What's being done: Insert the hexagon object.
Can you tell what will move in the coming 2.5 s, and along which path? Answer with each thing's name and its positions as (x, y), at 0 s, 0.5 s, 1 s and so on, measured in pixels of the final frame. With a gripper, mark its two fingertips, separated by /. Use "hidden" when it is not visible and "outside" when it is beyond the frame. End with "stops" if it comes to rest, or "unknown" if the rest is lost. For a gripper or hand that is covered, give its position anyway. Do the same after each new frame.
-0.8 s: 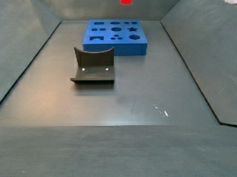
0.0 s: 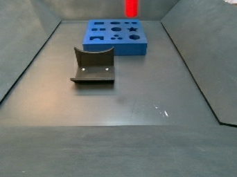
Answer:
red hexagonal peg: (131, 8) (133, 11) (134, 17) (136, 18) stops
robot gripper: outside outside outside (130, 2)/(144, 3) (130, 2)/(144, 3) (128, 8)/(142, 9)

